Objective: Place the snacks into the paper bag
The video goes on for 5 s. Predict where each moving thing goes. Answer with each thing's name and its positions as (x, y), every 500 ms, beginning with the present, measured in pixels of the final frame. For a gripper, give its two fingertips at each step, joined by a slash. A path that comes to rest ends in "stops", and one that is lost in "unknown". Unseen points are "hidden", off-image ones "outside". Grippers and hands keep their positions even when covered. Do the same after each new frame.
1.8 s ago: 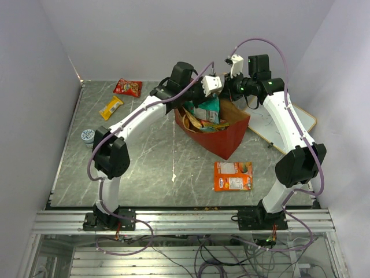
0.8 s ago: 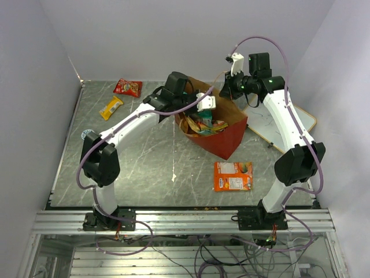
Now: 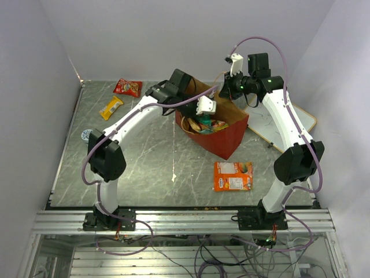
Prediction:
teal snack packet: (202, 116) (202, 115) (202, 115) (199, 113) (198, 111) stops
red snack packet: (128, 87) (128, 87) (128, 87) (128, 87) (128, 87) (128, 87) (128, 87) (128, 87) (132, 86) (128, 78) (137, 63)
robot's left gripper: (204, 118)/(204, 118) (207, 115)/(207, 115) (210, 115)/(210, 117) (201, 91)/(202, 109) (135, 66)/(150, 74) (109, 82)/(123, 82) (110, 84)/(121, 82) (114, 94)/(122, 91) (123, 92)/(123, 92) (122, 82)/(122, 82) (123, 61)/(123, 61)

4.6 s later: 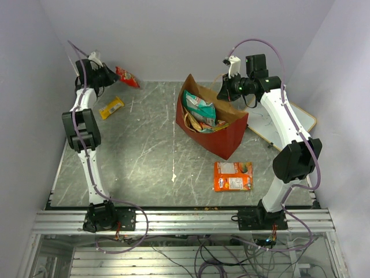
red snack packet: (127, 77) (139, 61) (168, 59) (193, 86) (209, 105) (218, 110) (221, 127) (220, 128) (221, 126) stops
robot's left gripper: (121, 78)/(121, 78) (126, 60)/(126, 60) (156, 60)/(156, 60) (177, 87)/(177, 87) (203, 99)/(203, 99) (212, 100)/(212, 100) (219, 122)/(219, 122) (220, 122)/(221, 127) (213, 109)/(214, 125) (156, 77)/(165, 90) (96, 88)/(109, 91)

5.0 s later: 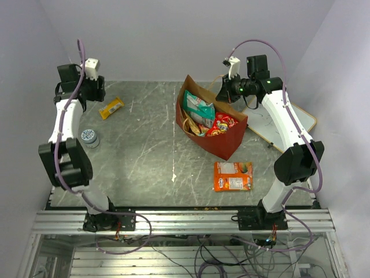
yellow snack bar: (112, 108) (112, 108) (112, 108) (113, 108) (115, 107) (117, 106) (120, 95) (155, 90) (192, 97) (196, 113) (192, 120)
robot's left gripper: (94, 91)/(106, 94) (91, 106)/(101, 106) (96, 112)/(105, 110) (102, 113)/(109, 111) (105, 113)/(109, 111) (108, 111)/(108, 111) (115, 97)/(115, 97) (148, 90)/(148, 90) (186, 97)/(186, 97) (189, 109)/(189, 109) (184, 102)/(186, 108)

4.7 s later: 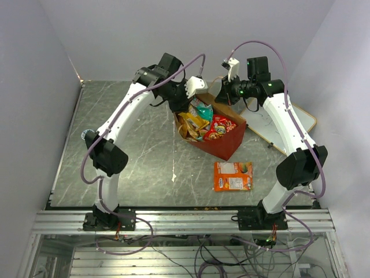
orange snack packet: (233, 176) (233, 176) (233, 176) (233, 176) (233, 176) (233, 176) (234, 176) (236, 176) (235, 179) (227, 184) (228, 170)
robot's left gripper: (189, 112)/(189, 112) (184, 94)/(188, 105) (174, 82)/(185, 96) (179, 91)/(188, 107) (221, 155)/(215, 173) (224, 171)/(221, 188) (221, 177)/(221, 192) (223, 182)/(223, 188) (220, 184)/(220, 184) (221, 173)/(221, 173) (223, 155)/(223, 155)

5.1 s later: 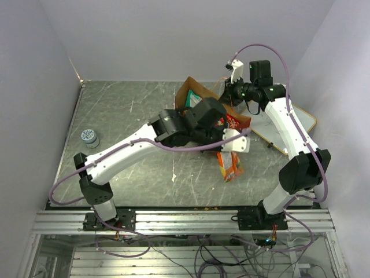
teal snack packet: (200, 108) (201, 112) (204, 112) (205, 112) (204, 112) (205, 115) (206, 116) (207, 115) (207, 113) (210, 111) (211, 111)
orange snack packet: (229, 164) (212, 109) (196, 105) (199, 112) (189, 117) (194, 122) (195, 123) (196, 119) stops
robot's left gripper: (222, 144)/(222, 144) (205, 95)/(205, 95) (191, 90)/(191, 90) (191, 99)/(191, 99) (185, 104)/(185, 104) (191, 111)/(191, 111) (193, 110)/(194, 111) (189, 97)/(196, 103) (189, 88)/(200, 98) (183, 87)/(192, 102) (183, 112)/(187, 126)
robot's right gripper: (219, 100)/(220, 100) (219, 101)/(220, 100) (219, 101)/(220, 101) (220, 101)/(221, 101) (220, 101)/(221, 101) (220, 101)/(221, 101) (221, 101)/(222, 101) (222, 101)/(222, 101) (222, 101)/(222, 101) (229, 94)/(229, 93) (234, 91)/(235, 90)

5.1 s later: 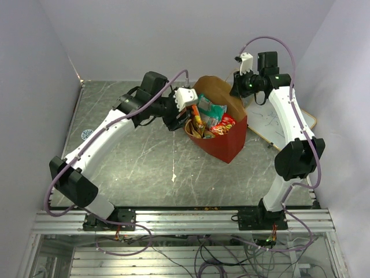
orange snack packet: (197, 116) (195, 117) (196, 117) (201, 115) (204, 113) stops
robot's left gripper: (182, 111)/(187, 125) (162, 90)/(173, 100) (176, 142)/(181, 145) (200, 132)/(205, 135) (201, 125)/(205, 129) (187, 132)/(189, 141) (151, 101)/(161, 112) (101, 85)/(123, 89) (95, 98)/(118, 100) (90, 98)/(114, 101) (92, 103)/(115, 106)
robot's right gripper: (230, 94)/(232, 93) (223, 99)/(227, 96) (229, 104)/(231, 103) (226, 108)/(226, 108) (234, 101)/(236, 100) (231, 99)/(242, 92) (246, 96)/(265, 87) (264, 98)/(287, 97) (263, 103)/(287, 103) (257, 107)/(279, 105) (264, 107)/(287, 104)

